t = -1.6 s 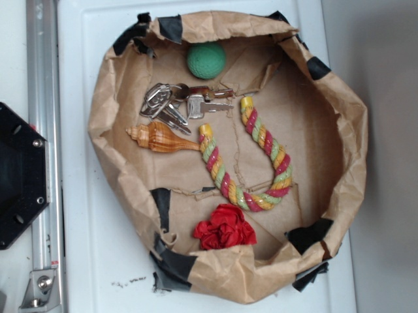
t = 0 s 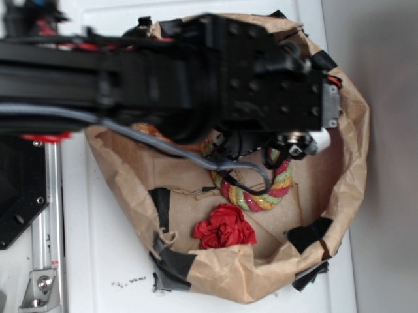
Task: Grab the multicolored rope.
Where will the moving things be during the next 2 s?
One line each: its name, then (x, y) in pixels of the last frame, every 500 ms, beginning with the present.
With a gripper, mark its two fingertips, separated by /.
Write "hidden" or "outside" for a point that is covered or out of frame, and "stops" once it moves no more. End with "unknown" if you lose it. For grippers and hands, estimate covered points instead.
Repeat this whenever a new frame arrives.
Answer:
robot gripper: (240, 101)/(233, 134) (254, 106)/(243, 137) (269, 110)/(253, 141) (266, 128)/(252, 151) (259, 143)/(247, 159)

